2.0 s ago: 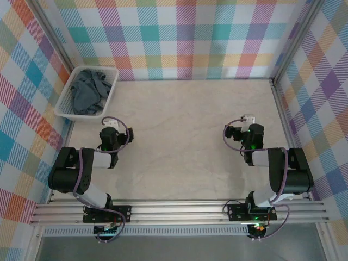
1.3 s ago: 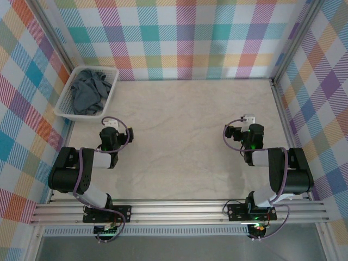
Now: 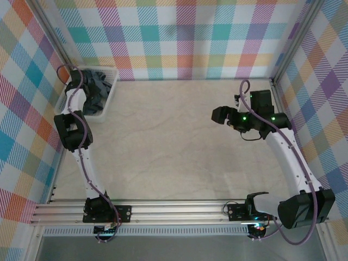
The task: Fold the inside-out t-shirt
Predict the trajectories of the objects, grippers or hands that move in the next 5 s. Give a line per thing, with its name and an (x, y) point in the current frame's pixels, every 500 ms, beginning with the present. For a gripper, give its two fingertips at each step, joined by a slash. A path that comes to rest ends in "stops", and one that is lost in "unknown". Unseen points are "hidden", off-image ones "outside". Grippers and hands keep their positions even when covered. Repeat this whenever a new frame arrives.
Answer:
dark grey-blue t-shirt: (90, 91) (91, 91) (96, 57) (166, 75) (184, 119) (184, 128) (181, 131) (177, 141) (179, 138) (171, 135) (176, 122)
robot's left gripper: (82, 104)/(94, 92) (87, 102)/(88, 100) (89, 56)/(89, 55) (151, 49)/(152, 48) (148, 118)/(159, 115) (150, 146)/(162, 144) (150, 137)/(150, 137) (143, 119)/(143, 119) (155, 108)/(155, 108) (133, 109)/(133, 109) (118, 111)/(119, 110)
robot's right gripper: (212, 117)/(227, 123) (215, 113)/(230, 119) (217, 113)/(231, 119) (218, 114)/(233, 122) (217, 115)/(232, 123) (197, 134)/(205, 137) (221, 118)/(222, 118) (231, 140)/(237, 144) (182, 133)/(196, 132) (191, 130)/(191, 130) (244, 109)/(244, 109)

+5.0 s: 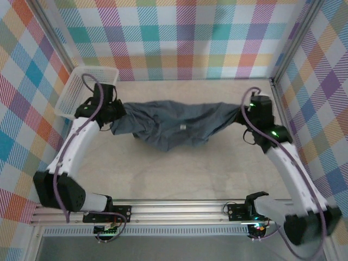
dark grey-blue t-shirt: (176, 122) (181, 134) (181, 134) (183, 131) (187, 122) (191, 113) (191, 113) (192, 123) (200, 126) stops
robot's left gripper: (118, 112)/(119, 111) (127, 137)/(136, 134) (131, 152)/(143, 149) (138, 147)/(144, 144) (133, 114)/(133, 114) (101, 63)/(101, 63) (106, 53)/(106, 53) (131, 89)/(143, 83) (152, 96)/(169, 103) (167, 124)/(178, 142) (165, 124)/(177, 142)
robot's right gripper: (244, 110)/(244, 110) (233, 136)/(244, 141) (218, 149)/(229, 153) (220, 148)/(223, 149) (231, 119)/(231, 119) (268, 87)/(269, 87) (288, 49)/(288, 49) (234, 74)/(247, 77) (234, 120)/(246, 128) (217, 168)/(226, 179) (217, 167)/(220, 172)

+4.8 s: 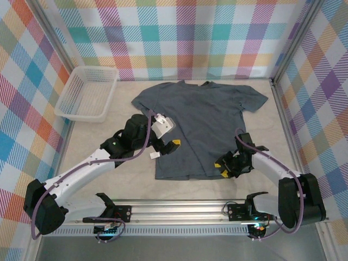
dark grey-blue t-shirt: (200, 126) (200, 126) (199, 126) (199, 125) (199, 125) (200, 124) (202, 122) (205, 121) (208, 120) (205, 117) (207, 116)
robot's left gripper: (166, 122)/(178, 140) (165, 125)/(177, 143) (170, 130)/(181, 147) (170, 131)/(181, 147) (176, 136)/(186, 153) (184, 145)/(193, 155) (194, 129)/(194, 129) (188, 119)/(189, 119) (200, 100)/(200, 100) (216, 91)/(216, 91) (229, 69)/(230, 69)
robot's right gripper: (216, 166)/(221, 172) (219, 169)/(219, 169) (206, 171)/(213, 177) (206, 171)/(206, 172) (204, 154)/(204, 154) (204, 140)/(204, 140) (205, 141)/(210, 140) (196, 133)/(197, 133) (205, 116)/(205, 116) (203, 103)/(203, 103) (194, 118)/(194, 118)

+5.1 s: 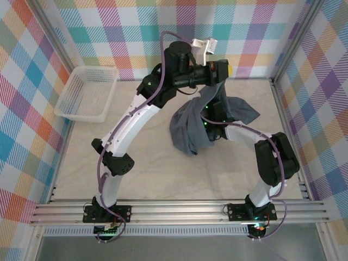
dark grey-blue t-shirt: (208, 116) (207, 109) (207, 105) (202, 114) (199, 121) (202, 126) (216, 124) (200, 131) (184, 139) (184, 140) (184, 142)
robot's left gripper: (231, 69)/(231, 69) (241, 68)/(242, 68) (250, 80)/(250, 80) (241, 86)/(241, 86) (184, 62)/(184, 62) (146, 130)/(152, 129) (171, 102)/(184, 103) (185, 103)/(185, 103) (186, 112)/(186, 112) (190, 113)/(196, 113) (170, 121)/(184, 125)
robot's right gripper: (190, 123)/(190, 123) (186, 124)/(191, 125) (184, 118)/(198, 120) (187, 132)/(202, 130) (193, 139)/(194, 139) (210, 94)/(210, 94) (204, 95)/(205, 95) (218, 101)/(218, 101) (212, 128)/(222, 130) (196, 132)/(197, 131) (213, 154)/(222, 156)

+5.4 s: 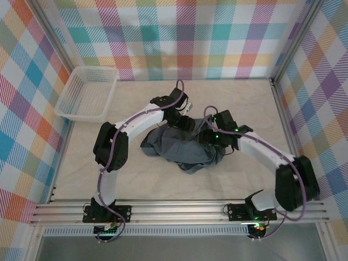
robot's left gripper: (181, 126)/(192, 129) (184, 123)/(184, 123) (196, 126)/(208, 129) (189, 116)/(189, 116) (195, 102)/(195, 102) (191, 104)/(191, 104) (164, 115)/(173, 115) (173, 125)/(184, 132) (189, 118)/(189, 118) (187, 117)/(188, 117) (188, 115)/(189, 115)
robot's right gripper: (202, 139)/(213, 140) (210, 136)/(210, 136) (213, 148)/(213, 148) (218, 148)/(218, 148) (204, 140)/(214, 139) (195, 123)/(195, 123) (199, 112)/(199, 112) (197, 113)/(197, 113) (208, 113)/(208, 113) (215, 117)/(221, 120) (194, 132)/(197, 133)

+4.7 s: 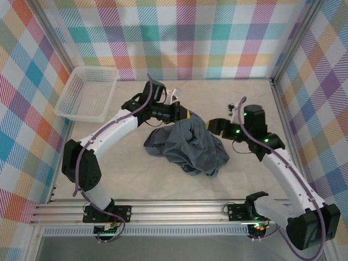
robot's left gripper: (188, 116)/(189, 116) (178, 114)/(178, 114) (159, 112)/(167, 111) (179, 135)/(189, 134) (175, 118)/(176, 118) (177, 133)/(191, 141) (182, 135)/(186, 138) (186, 118)/(186, 118) (186, 116)/(186, 116) (185, 116)/(185, 116) (171, 113)/(175, 110)
robot's right gripper: (207, 125)/(214, 127) (190, 123)/(190, 123) (191, 121)/(191, 121) (191, 123)/(191, 123) (200, 127)/(200, 127) (200, 139)/(200, 139) (200, 134)/(200, 134) (202, 124)/(205, 126) (201, 125)/(206, 126) (195, 124)/(195, 124) (198, 114)/(198, 114)

